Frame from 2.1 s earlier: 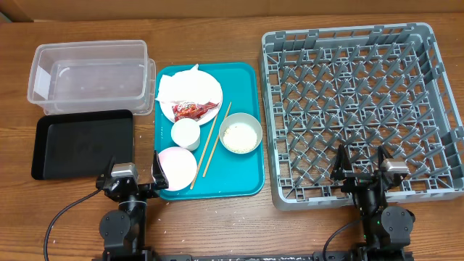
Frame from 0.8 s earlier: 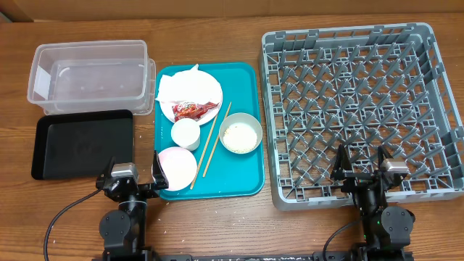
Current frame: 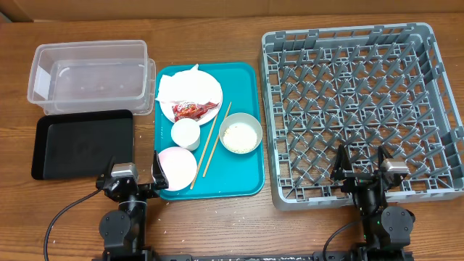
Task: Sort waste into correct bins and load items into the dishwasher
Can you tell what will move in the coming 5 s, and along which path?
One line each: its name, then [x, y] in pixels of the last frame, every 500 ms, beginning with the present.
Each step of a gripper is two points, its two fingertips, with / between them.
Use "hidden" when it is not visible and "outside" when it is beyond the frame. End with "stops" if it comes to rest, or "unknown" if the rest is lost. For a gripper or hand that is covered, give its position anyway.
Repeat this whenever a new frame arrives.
red wrapper: [193, 110] [193, 110] [193, 110] [193, 110] [193, 110] [193, 110] [193, 110] [193, 109] [186, 96] [154, 70] [126, 70]
white paper napkin: [175, 89] [175, 89] [175, 89] [175, 89] hidden hidden hidden hidden hidden [145, 77] [116, 78]
robot's left gripper: [116, 157]/[154, 152] [115, 157]/[154, 152] [120, 153]/[159, 151] [112, 108]/[157, 115] [140, 63]/[176, 82] [172, 63]/[198, 85] [185, 83]/[204, 108] [190, 95]/[204, 116] [199, 102]/[199, 102] [164, 54]/[164, 54] [133, 55]/[133, 55]
robot's right gripper: [341, 145]/[379, 145] [341, 145]/[379, 145] [338, 146]/[375, 144] [351, 138]/[394, 135] [350, 112]/[392, 113] [337, 107]/[376, 109] stops

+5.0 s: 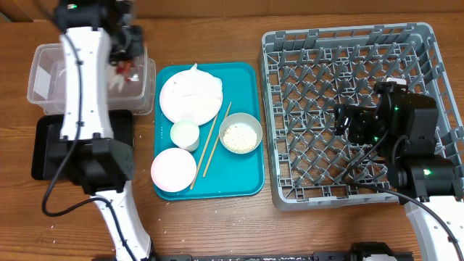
red wrapper: [126, 70] [129, 78] [136, 77] hidden [136, 77] [136, 77] [136, 77] [136, 77] [136, 77] [136, 77] hidden
white paper napkin: [116, 78] [102, 84] [106, 86] stops
white paper napkin: [199, 83] [199, 83] [199, 83] [199, 83] [199, 85] [196, 89] [167, 77] [124, 59] [123, 80] [123, 80] hidden
robot's left gripper: [133, 55]/[133, 55] [95, 71]/[115, 60] [118, 49]/[147, 46] [182, 62]/[206, 77] [185, 78]/[206, 91] [195, 91]/[195, 91] [182, 62]/[182, 62] [108, 69]/[128, 64] [95, 69]/[131, 61] [122, 71]/[164, 69] [159, 104]/[196, 104]

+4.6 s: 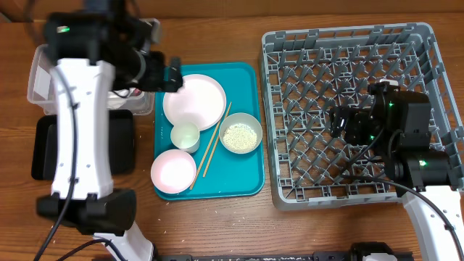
white cup: [186, 137] [186, 137] [186, 137] [186, 137] [186, 137] [190, 133] [208, 114] [222, 98] [230, 90] [234, 91] [236, 92]
robot's left gripper: [146, 88]/[185, 87] [159, 104]/[197, 104] [173, 112]/[202, 111] [161, 123]/[186, 123] [171, 140]/[182, 139] [178, 142]/[178, 142] [197, 112]/[197, 112] [218, 101]/[218, 101] [226, 97]/[226, 97] [228, 98]/[229, 98] [231, 100]/[231, 100]
robot's right gripper: [331, 112]/[368, 114] [330, 111]/[367, 112] [329, 111]/[366, 112] [322, 112]/[357, 114] [322, 110]/[357, 112] [321, 110]/[355, 111] [293, 91]/[315, 87] [247, 107]/[257, 96] [237, 107]/[243, 88] [238, 104]/[242, 85] [230, 105]/[232, 89]

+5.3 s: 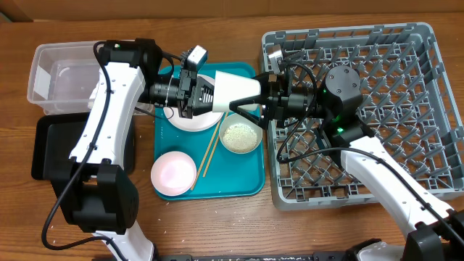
white cup: [236, 92] [238, 96] [244, 95] [268, 107] [286, 126] [290, 151] [294, 176] [294, 183] stops
robot's left gripper: [231, 100]/[232, 100] [232, 104]/[232, 104] [231, 106]/[233, 100] [202, 97]/[211, 91] [171, 96]/[190, 92] [160, 98]/[181, 94] [159, 98]/[181, 95] [168, 101]/[189, 100] [238, 119]/[256, 137] [249, 143]/[257, 159] [247, 147]/[252, 154]
robot's right gripper: [230, 105]/[232, 88] [237, 103]/[238, 87] [240, 105]/[240, 90] [277, 86]/[284, 86] [283, 130]/[305, 133] [292, 163]/[316, 169] [288, 169]/[317, 176] [281, 140]/[316, 147] [313, 103]/[349, 114] stops

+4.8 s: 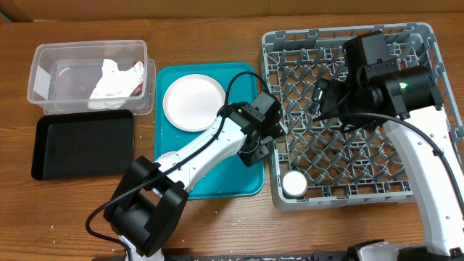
grey bowl: hidden hidden [238, 131] [234, 135] [230, 139] [225, 143] [226, 142] [226, 142] [226, 142] [226, 141] [224, 138]
white rice: hidden hidden [238, 135] [234, 139] [229, 143] [225, 146] [225, 146] [226, 146] [226, 146] [226, 145] [224, 142]
robot's left gripper: [247, 147]/[253, 155] [240, 146]/[245, 151] [217, 123]/[228, 125] [212, 133]/[222, 135] [200, 136]/[211, 139] [207, 126]/[220, 130] [232, 134]/[243, 138] [241, 140]/[250, 142] [240, 139]/[248, 140] [245, 143]/[247, 144] [244, 141]/[245, 141]

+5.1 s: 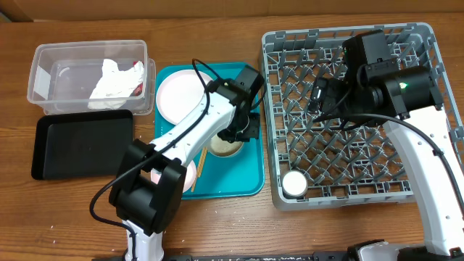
grey bowl: [224, 136] [225, 127] [152, 112] [112, 124] [94, 127] [91, 125] [88, 123] [85, 120] [118, 111] [176, 110] [215, 125]
white rice: [224, 141] [224, 129] [151, 116] [108, 129] [91, 139] [92, 144] [93, 145] stops
robot's left gripper: [246, 138]/[246, 138] [242, 125]/[242, 125] [172, 104]/[172, 104] [113, 110]/[113, 110] [95, 123]/[95, 123] [80, 107]/[80, 107] [66, 108]/[66, 108] [70, 111]/[70, 111] [79, 113]/[79, 113] [206, 106]/[206, 106] [235, 137]/[235, 137]

